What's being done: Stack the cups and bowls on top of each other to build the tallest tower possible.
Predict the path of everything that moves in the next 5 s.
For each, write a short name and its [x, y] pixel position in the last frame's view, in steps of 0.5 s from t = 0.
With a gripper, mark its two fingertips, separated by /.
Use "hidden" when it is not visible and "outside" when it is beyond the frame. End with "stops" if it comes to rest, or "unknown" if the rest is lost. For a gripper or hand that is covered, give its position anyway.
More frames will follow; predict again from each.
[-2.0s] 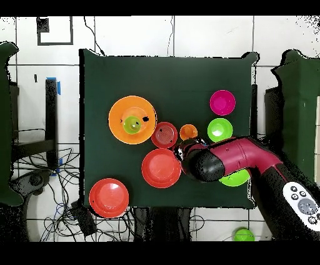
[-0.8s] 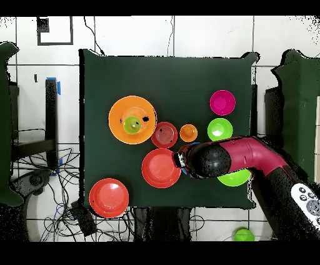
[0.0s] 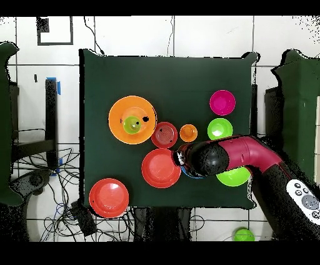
gripper: [177, 154]/[187, 151] [182, 156]/[191, 154] [184, 159]/[193, 157] [189, 164]/[197, 162] [193, 167]/[201, 165] [197, 164]/[206, 163] [206, 162]/[215, 162] [210, 158]/[219, 158] [213, 153]/[222, 153] [217, 136]/[227, 136] [221, 121]/[231, 121]

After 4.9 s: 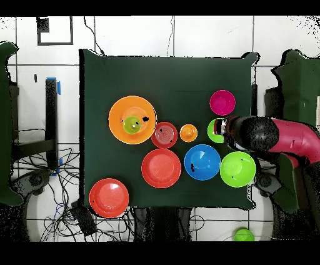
small green bowl: [220, 131] [220, 131] [220, 131] [220, 136] [219, 140] [219, 141] [222, 137] [228, 132] [226, 127] [220, 124] [218, 123]
gripper: [220, 123]/[231, 124] [221, 114]/[232, 115] [219, 125]/[229, 125] [208, 141]/[217, 142] [205, 146]/[213, 146] [205, 146]/[214, 146] [208, 145]/[217, 144] [214, 137]/[223, 137] [209, 125]/[218, 125] [206, 120]/[206, 120] [206, 119]/[206, 119]

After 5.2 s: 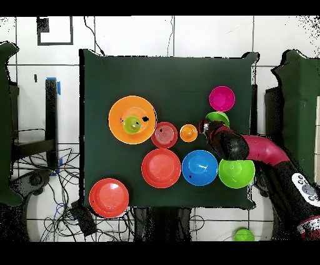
small green bowl: [218, 123] [213, 131] [223, 138] hidden hidden hidden [146, 81] [139, 81] [138, 86] [145, 89] [151, 92]
gripper: [205, 119]/[205, 119] [209, 132]/[209, 132] [218, 137]/[218, 137] [217, 133]/[217, 133] [186, 105]/[186, 105] [148, 94]/[148, 94] [130, 84]/[130, 84] [123, 87]/[123, 87] [121, 92]/[121, 92] [130, 94]/[130, 94] [137, 99]/[137, 99]

